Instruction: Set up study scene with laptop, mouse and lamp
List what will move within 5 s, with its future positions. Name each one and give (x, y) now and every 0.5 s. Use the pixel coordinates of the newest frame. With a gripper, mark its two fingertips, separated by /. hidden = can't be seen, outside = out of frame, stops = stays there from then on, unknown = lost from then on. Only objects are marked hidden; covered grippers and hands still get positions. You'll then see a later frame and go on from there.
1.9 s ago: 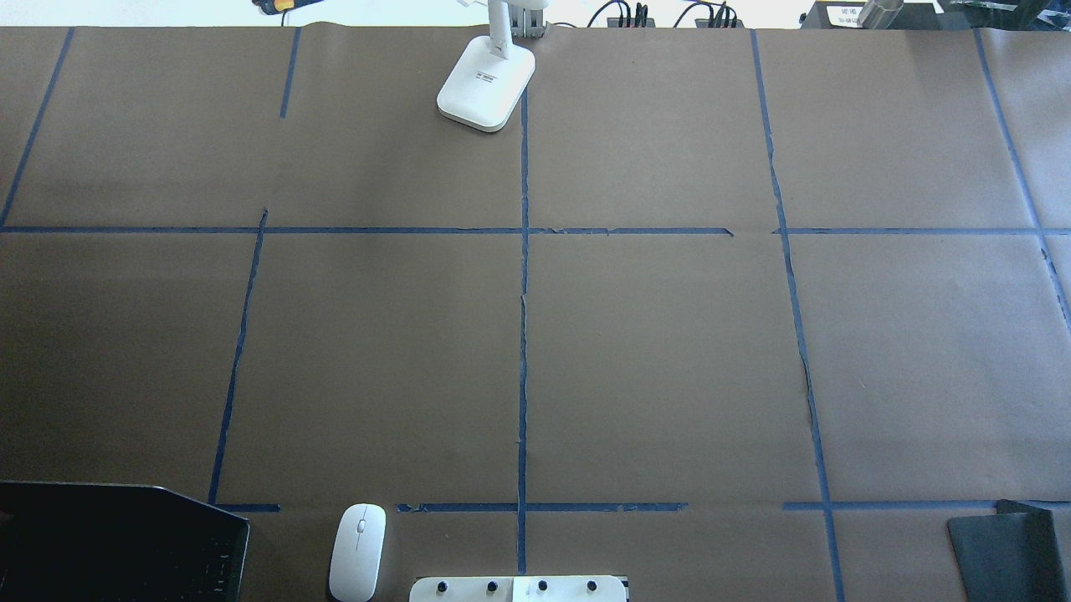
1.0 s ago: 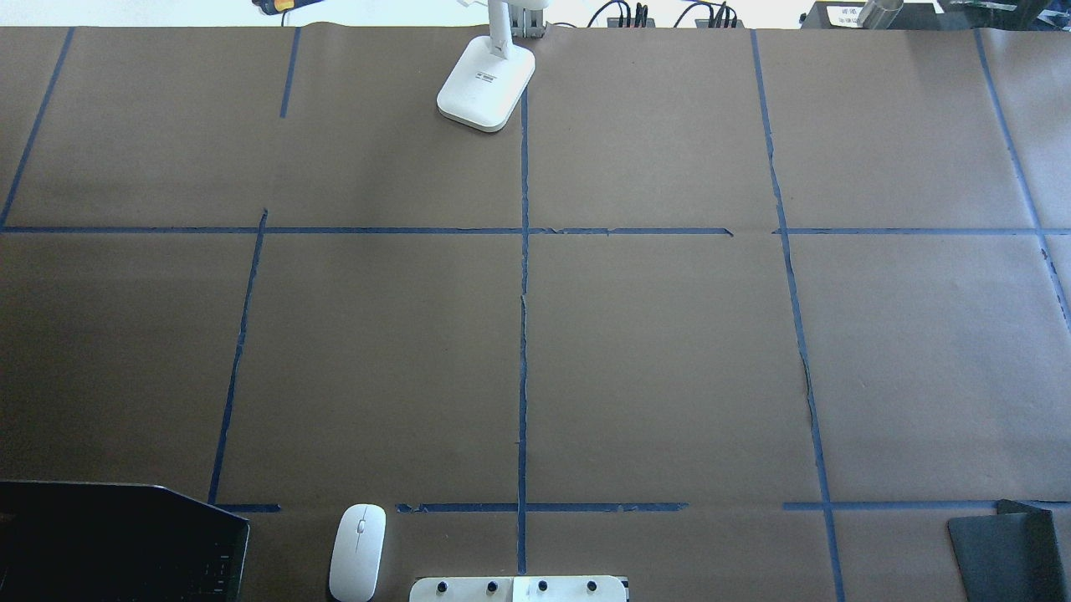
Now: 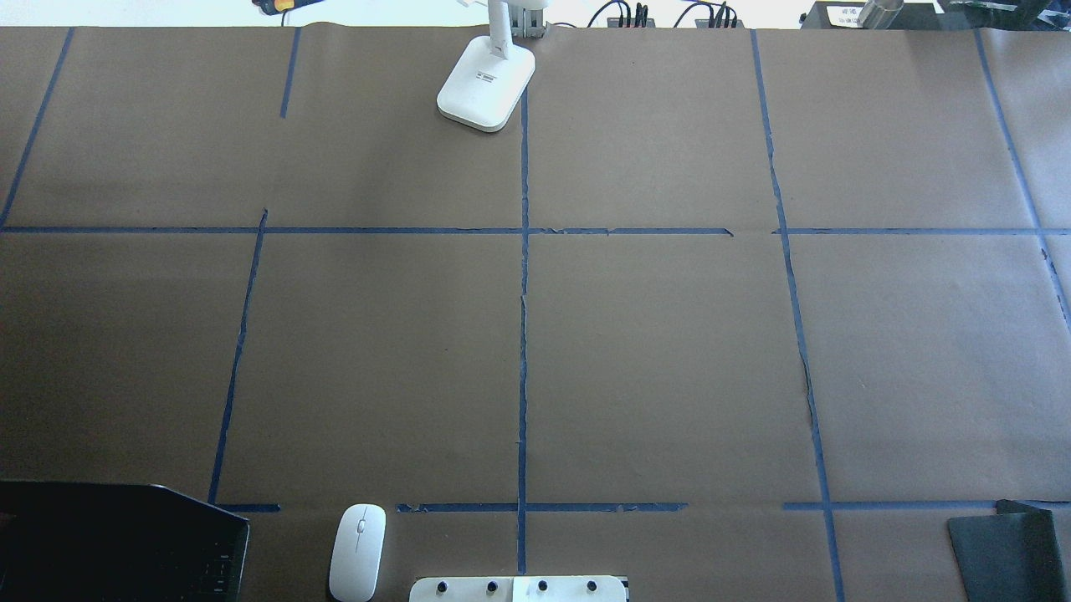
gray open laptop: (114, 569) (114, 569) (114, 569) (114, 569) (114, 569) (114, 561) (133, 504) (165, 417) (197, 330) (265, 275) (338, 223)
robot's left gripper: outside (84, 285)/(85, 347) (94, 368)/(69, 446) (49, 424)/(13, 506) (43, 445)/(8, 525) (46, 472)/(35, 499) (55, 465)/(53, 470) (73, 381)/(71, 386) (144, 236)/(142, 240) (265, 112)/(264, 116) (371, 80)/(371, 84)

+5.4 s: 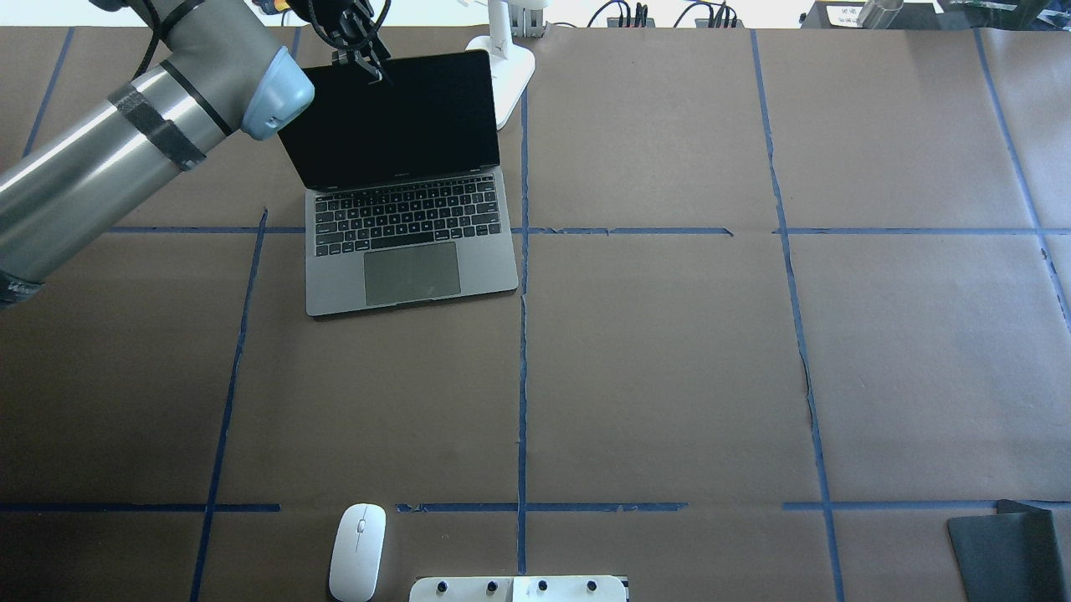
robot's left gripper: (384, 64)/(385, 87) (306, 29)/(310, 82) (160, 82)/(181, 126) outside outside outside outside outside outside outside outside
robot's right gripper: outside outside outside outside (1056, 331)/outside (1001, 414)/(1065, 422) (1006, 474)/(1069, 479) (1037, 508)/outside (1013, 529)/outside (1018, 540)/outside (1021, 538)/(1047, 541)

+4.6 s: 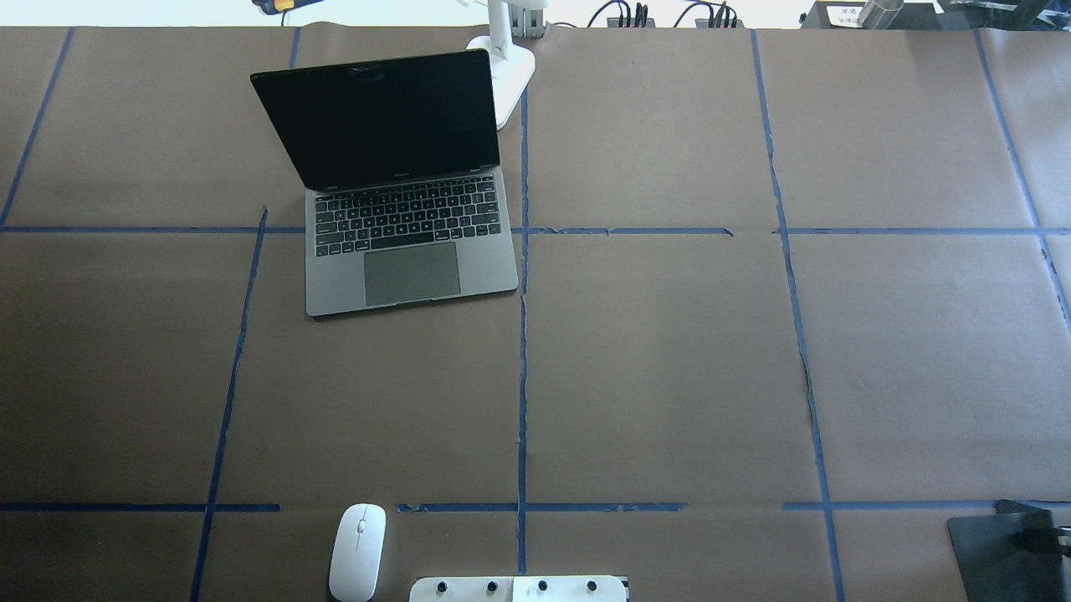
dark mouse pad: (1009, 560) (1012, 560) (960, 555) (866, 485) (711, 358) (590, 252) (547, 210) (546, 210) (548, 214) stops
robot's left gripper: outside outside outside outside outside outside outside outside outside outside (34, 336)/(112, 347)
robot's right gripper: (1018, 540)/(1069, 542) (1024, 538)/(1041, 540) (985, 526)/(987, 526) (886, 444)/(887, 445) (729, 317)/(730, 317) (587, 195)/(588, 196) (553, 161)/(555, 161) (540, 159)/(573, 168) (601, 147)/(655, 158) (766, 167)/(821, 163) (1045, 237)/outside

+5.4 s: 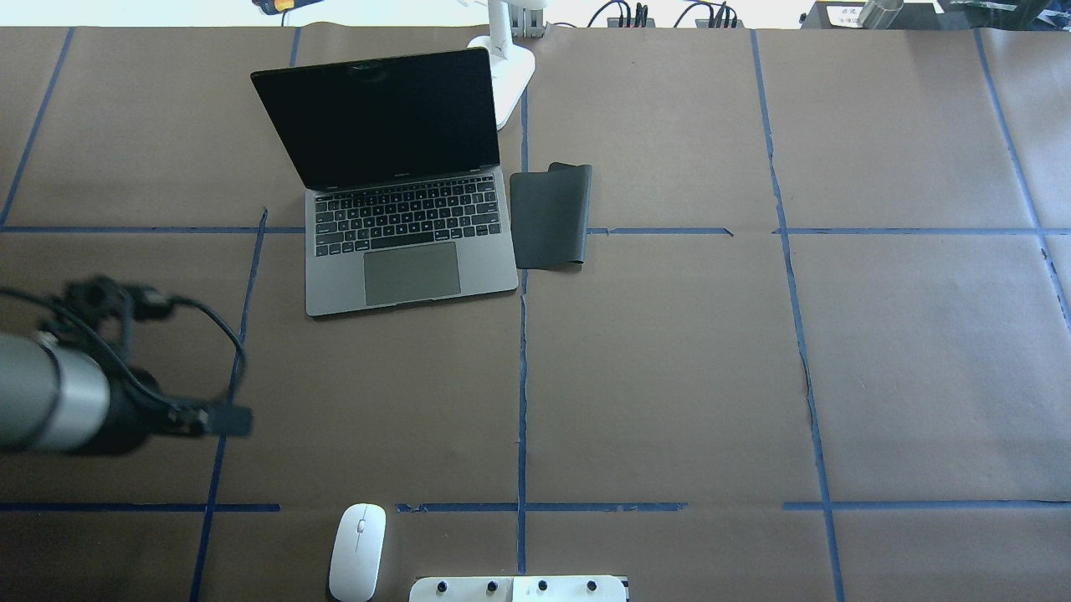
white computer mouse: (356, 552) (356, 552) (356, 552) (361, 552) (366, 552) (376, 533) (441, 429) (514, 308) (547, 247) (550, 231) (554, 215)
robot's left gripper: (167, 421)/(245, 426) (300, 540)/(372, 545) (335, 554)/(403, 560) (331, 554)/(400, 560) (343, 554)/(391, 559) (354, 539)/(400, 542) (418, 435)/(463, 436) (500, 305)/(542, 305) (539, 221)/(577, 220) (532, 206)/(579, 206) (538, 205)/(598, 204)

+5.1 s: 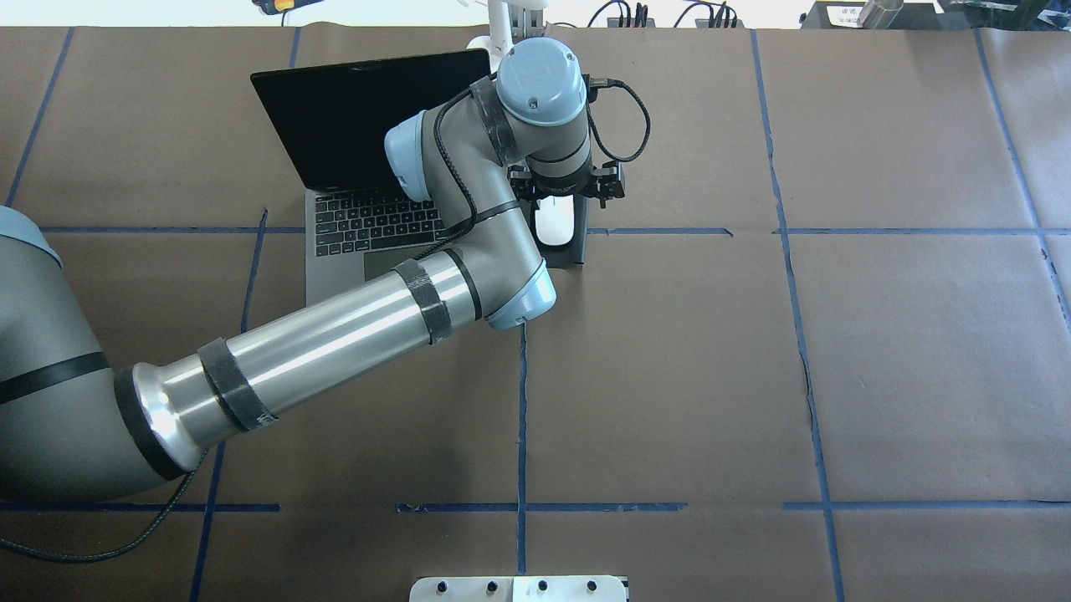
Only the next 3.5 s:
robot's left gripper: (536, 208)/(595, 206) (455, 233)/(518, 233) (291, 228)/(358, 244) (44, 186)/(110, 215) outside outside outside outside

